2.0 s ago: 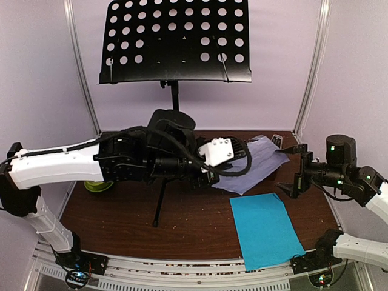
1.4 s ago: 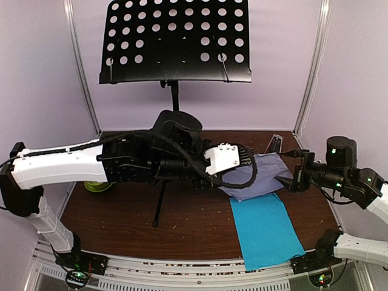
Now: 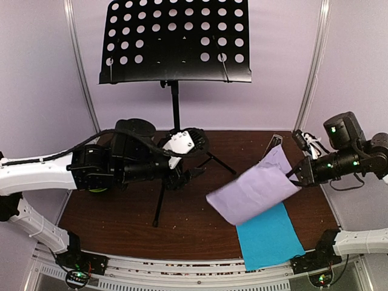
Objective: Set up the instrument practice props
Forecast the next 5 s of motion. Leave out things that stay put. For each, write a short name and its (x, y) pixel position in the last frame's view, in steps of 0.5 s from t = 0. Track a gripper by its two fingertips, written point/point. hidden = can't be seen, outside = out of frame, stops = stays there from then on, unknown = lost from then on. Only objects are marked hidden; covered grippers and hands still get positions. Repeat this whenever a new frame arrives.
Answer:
lavender sheet music: (256, 189) (290, 203) (259, 128) (221, 64) (183, 18) (166, 18) (176, 17) (180, 22) (177, 24) (168, 24) (156, 27)
black wire page holder: (112, 60) (112, 60) hidden hidden (112, 60) (112, 60) (113, 60) (114, 60) (116, 57) (123, 54) (123, 53)
robot's left gripper: (193, 150)/(203, 170) (189, 150)/(201, 170) (165, 119)/(179, 136) (108, 69)/(124, 71) (91, 57)/(107, 56) (114, 53)/(127, 53) (116, 50)/(123, 49) (122, 50)/(122, 50) (125, 47)/(125, 47) (130, 45)/(130, 45) (132, 45)/(132, 45)
robot's right gripper: (285, 179)/(285, 179) (288, 187)/(288, 187) (284, 125)/(284, 124) (238, 23)/(238, 23) outside outside outside outside outside outside (182, 0)/(182, 0)

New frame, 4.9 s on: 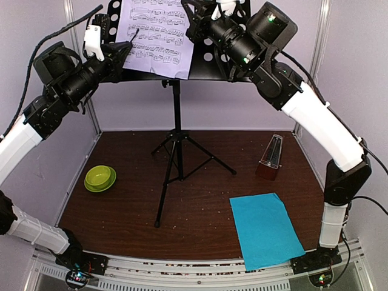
lavender sheet music: (158, 27) (149, 27) (145, 26) (141, 30) (140, 32) stops
black wire page holder: (123, 53) (125, 52) (126, 52) (126, 53) (124, 56) (121, 60) stops
robot's left gripper: (132, 45)/(132, 45) (134, 45)/(134, 45) (134, 45)/(135, 45) (135, 45)/(135, 45) (135, 45)/(135, 45) (133, 44)/(137, 45) (123, 35)/(136, 39) (93, 39)/(106, 43) (120, 107)/(130, 120) (164, 166)/(173, 181) (191, 171)/(201, 186)
robot's right gripper: (185, 0)/(185, 0) (174, 4)/(174, 4) (170, 5)/(171, 5) (167, 8)/(167, 8) (164, 10)/(176, 3) (157, 18)/outside (164, 9)/outside outside (252, 33)/(277, 29) (264, 137)/(287, 132) (273, 185)/(290, 184)

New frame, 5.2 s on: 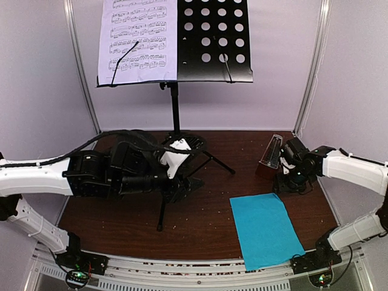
blue sheet music: (265, 230) (265, 230) (265, 230) (264, 229) (263, 214) (262, 199) (261, 199) (260, 204) (256, 205) (238, 201) (226, 202)
robot's left gripper: (192, 167)/(203, 182) (189, 163)/(200, 178) (188, 162)/(199, 177) (187, 161)/(198, 176) (186, 154)/(201, 174) (206, 159)/(220, 181) (223, 159)/(232, 185) (233, 176)/(236, 198) (231, 184)/(231, 184) (221, 152)/(221, 152) (232, 222)/(232, 224)
robot's right gripper: (274, 190)/(289, 189) (271, 195)/(282, 194) (275, 193)/(279, 193) (278, 193)/(278, 193) (274, 169)/(274, 169) (277, 156)/(277, 156) (273, 167)/(273, 167) (268, 181)/(268, 181) (266, 172)/(266, 171) (274, 153)/(286, 158) (271, 194)/(286, 203)

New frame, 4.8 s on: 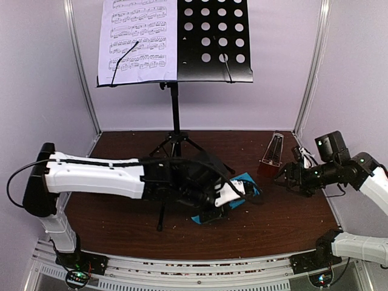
blue sheet music: (225, 199) (228, 209) (231, 216) (234, 216) (237, 218) (242, 222) (245, 223) (249, 212) (260, 182) (262, 168) (270, 142)
robot's left gripper: (230, 210)/(230, 210) (241, 228)/(241, 228) (242, 229)/(242, 229) (244, 226)/(244, 226) (236, 220)/(238, 231) (219, 207)/(223, 228) (214, 203)/(219, 224) (203, 201)/(210, 221) (197, 199)/(205, 219) (192, 176)/(204, 199) (173, 157)/(189, 174)
robot's right gripper: (272, 181)/(286, 189) (265, 216)/(279, 228) (256, 210)/(267, 227) (253, 211)/(259, 221) (256, 204)/(257, 204) (258, 201)/(258, 201) (257, 196)/(257, 196) (261, 185)/(261, 185) (275, 165)/(275, 165) (299, 151)/(299, 151) (325, 116)/(324, 116)

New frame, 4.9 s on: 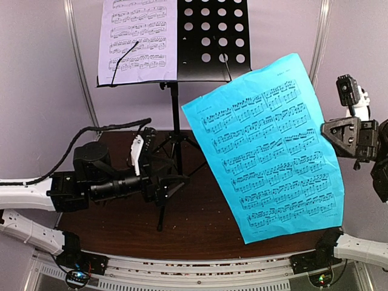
blue sheet music: (269, 152) (275, 115) (262, 84) (251, 54) (242, 53) (214, 45) (186, 36) (166, 31) (158, 31) (164, 34) (162, 30)
robot's left gripper: (173, 162)/(189, 179) (184, 136)/(198, 154) (194, 110)/(202, 132) (190, 100)/(199, 117) (181, 80)/(186, 90) (181, 61)/(181, 63) (160, 34)/(160, 34) (149, 18)/(149, 18) (137, 24)/(137, 24) (147, 22)/(147, 22) (146, 18)/(146, 18)
robot's right gripper: (319, 128)/(319, 128) (333, 87)/(333, 87) (319, 50)/(319, 50) (314, 25)/(313, 25) (306, 14)/(305, 14) (282, 17)/(282, 17) (261, 29)/(251, 39) (271, 30)/(272, 42) (252, 28)/(259, 37) (229, 43)/(238, 50) (217, 46)/(225, 53)

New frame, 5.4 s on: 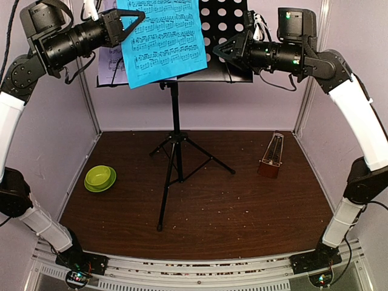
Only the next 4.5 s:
blue sheet music: (161, 27) (165, 22) (178, 20) (199, 24) (207, 32) (208, 37) (209, 35) stops
robot's left gripper: (144, 16)/(144, 16) (142, 14)/(142, 14) (163, 9)/(163, 9) (187, 17)/(187, 17) (187, 15)/(191, 17) (185, 13)/(195, 18) (174, 3)/(189, 6) outside outside outside
robot's right gripper: (215, 50)/(219, 52) (217, 49)/(218, 50) (217, 47)/(218, 48) (215, 46)/(216, 47) (214, 46)/(215, 46) (215, 47)/(216, 47) (216, 47)/(217, 48) (217, 47)/(217, 48) (213, 46)/(220, 49) (222, 22)/(232, 29)

